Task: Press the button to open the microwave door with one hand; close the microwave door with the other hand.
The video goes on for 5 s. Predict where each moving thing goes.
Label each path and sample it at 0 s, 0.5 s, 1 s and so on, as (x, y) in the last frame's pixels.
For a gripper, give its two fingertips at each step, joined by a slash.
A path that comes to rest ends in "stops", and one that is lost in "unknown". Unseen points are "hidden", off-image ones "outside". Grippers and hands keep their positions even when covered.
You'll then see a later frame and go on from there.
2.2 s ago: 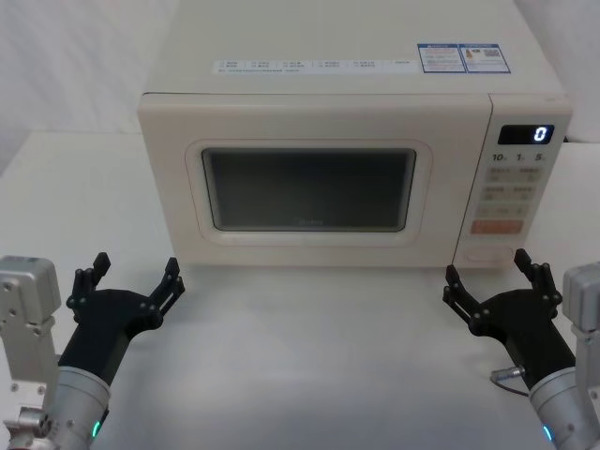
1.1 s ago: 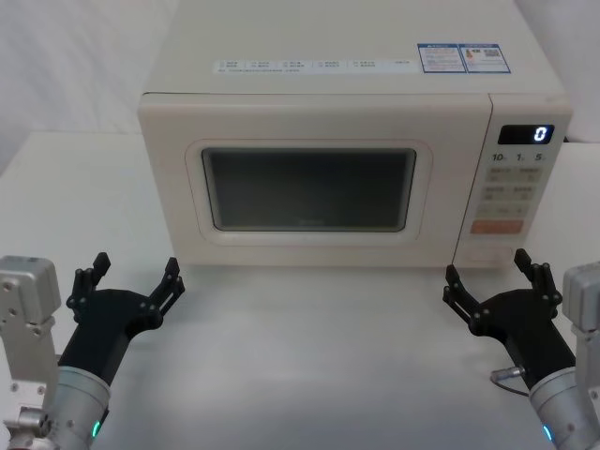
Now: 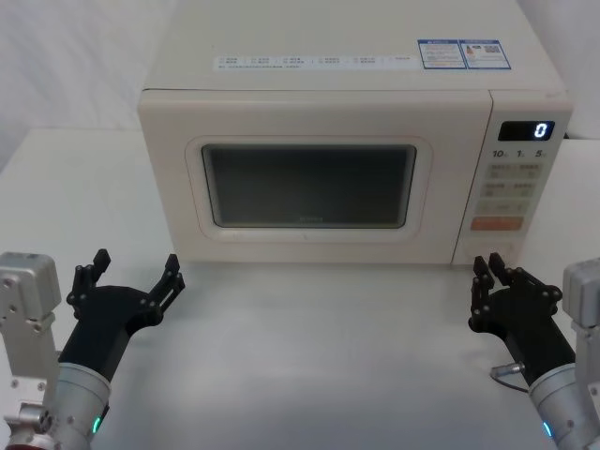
right gripper: (479, 259)/(494, 255) (482, 259)/(493, 257) (485, 260)/(493, 258) (489, 260)/(496, 258) (492, 259)/(500, 257) (494, 253)/(502, 252) (483, 257)/(491, 256) stops

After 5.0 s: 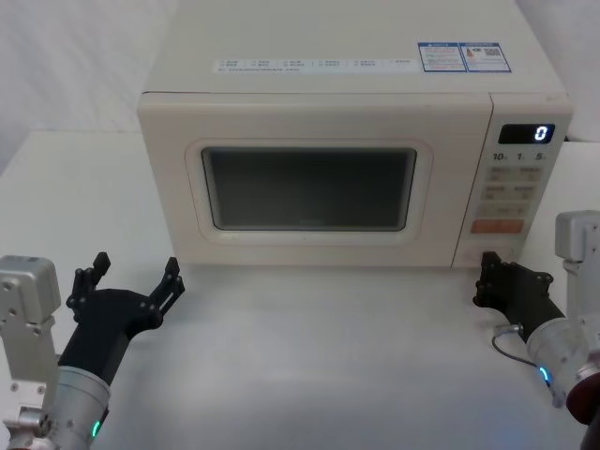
cream microwave door: (313, 177) (313, 177) (313, 177) (311, 177) (306, 194) (296, 240) (219, 278) (187, 280) stops
right gripper: (486, 254)/(493, 253) (487, 253)/(494, 253) (486, 251)/(493, 251) (483, 247)/(491, 247) (478, 244)/(487, 244) (472, 243)/(480, 243) (476, 245)/(485, 244) (485, 250)/(492, 250) (488, 254)/(496, 254) (518, 244)/(526, 244) (554, 229)/(562, 228)

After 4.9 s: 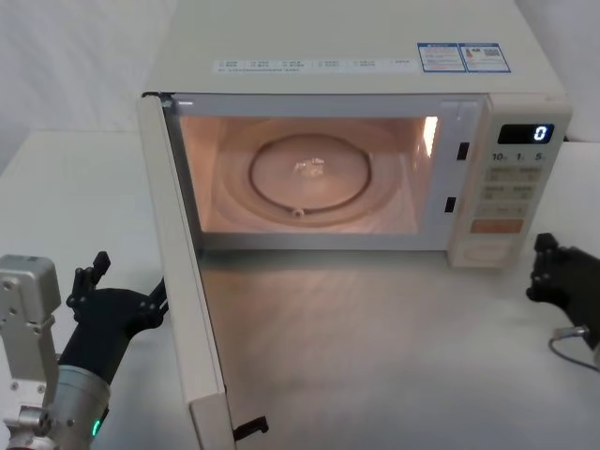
left gripper: (103, 255)/(173, 260) (103, 255)/(173, 260) (103, 255)/(173, 260) (103, 255)/(173, 260) (103, 255)/(173, 260) (103, 255)/(173, 260) (103, 255)/(173, 260) (103, 255)/(173, 260) (112, 254)/(165, 258) (125, 256)/(150, 257) (127, 253)/(135, 254)
right gripper: (541, 236)/(549, 235) (580, 209)/(588, 208) (582, 201)/(598, 200) (571, 202)/(598, 200) (556, 205)/(598, 199) (551, 207)/(598, 199) stops

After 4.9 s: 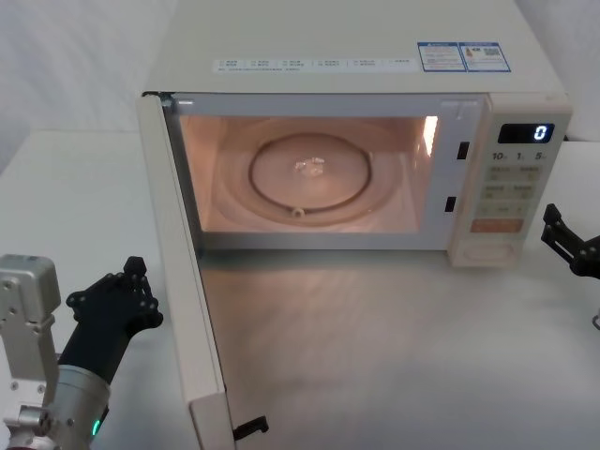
cream microwave door: (187, 280) (187, 280) (187, 280) (222, 274) (265, 266) (306, 230) (312, 217) (312, 217) (314, 210) (316, 201) (316, 187)
left gripper: (132, 259)/(140, 260) (106, 231)/(114, 232) (80, 211)/(89, 213) (130, 208)/(139, 211) (199, 210)/(208, 213) (283, 185)/(292, 188) (246, 211)/(255, 214) (283, 211)/(292, 215) (317, 191)/(325, 195) (349, 167)/(357, 171) (356, 142)/(364, 146)

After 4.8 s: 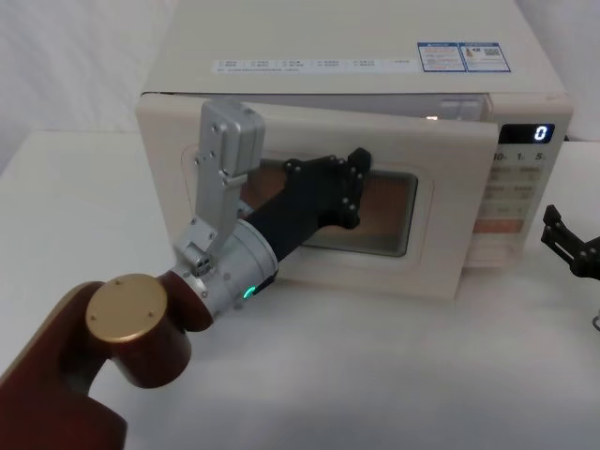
cream microwave door: (316, 191) (315, 181) stops
left gripper: (360, 150)/(368, 154) (350, 130)/(358, 134) (356, 125)/(365, 128) (357, 143)/(366, 147) (358, 162)/(367, 166) (351, 180)/(359, 184) (274, 203)/(283, 207) (186, 226)/(194, 229) (124, 243)/(132, 244) (109, 254)/(117, 255) (100, 252)/(128, 254)

